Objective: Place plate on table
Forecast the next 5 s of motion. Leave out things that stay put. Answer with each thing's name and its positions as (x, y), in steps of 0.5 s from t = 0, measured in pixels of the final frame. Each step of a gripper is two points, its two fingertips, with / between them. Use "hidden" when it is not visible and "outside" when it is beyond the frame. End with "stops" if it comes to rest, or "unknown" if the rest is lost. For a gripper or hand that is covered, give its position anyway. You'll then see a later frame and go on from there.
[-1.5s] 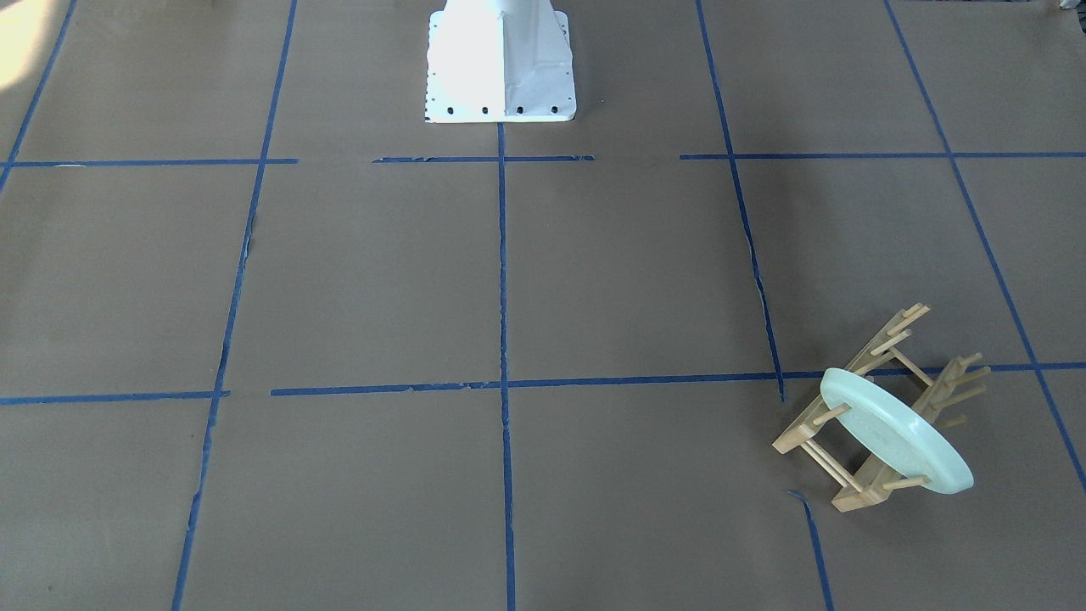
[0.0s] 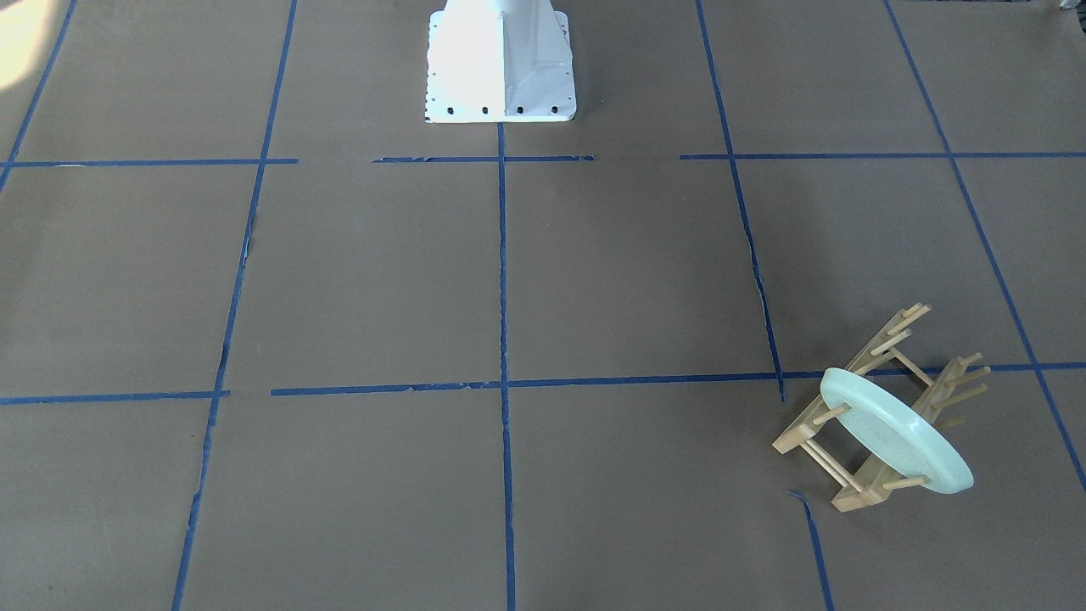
light blue plate: (896, 431) (896, 431) (896, 431) (896, 431) (896, 431) (895, 428) (895, 426) (848, 393) (764, 338) (680, 282) (645, 260)
robot's left gripper: outside (1082, 348)/(1052, 355) (988, 385)/(1005, 415) (942, 423)/(963, 460) (935, 448)/(943, 463) (949, 448)/(950, 449) (985, 434)/(986, 435) (788, 422)/(787, 423) (637, 354)/(636, 355) (599, 298)/(598, 298) (595, 285)/(594, 286)

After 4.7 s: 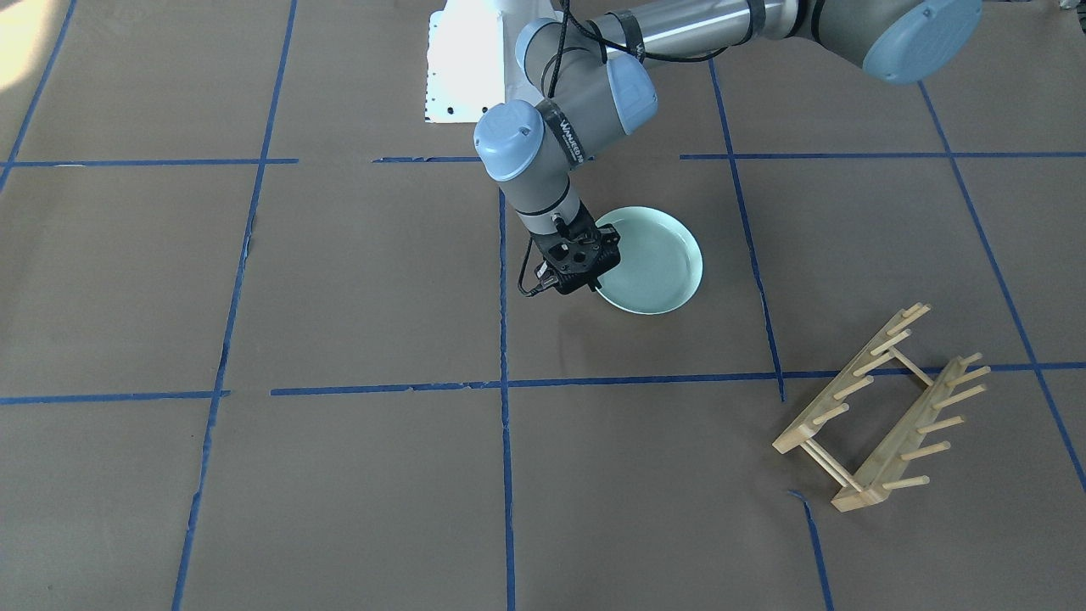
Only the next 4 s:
robot's left gripper: (595, 288)/(594, 289) (603, 282)/(590, 289) (652, 266)/(592, 280) (845, 317)/(773, 306) outside/(1057, 253) outside outside outside outside

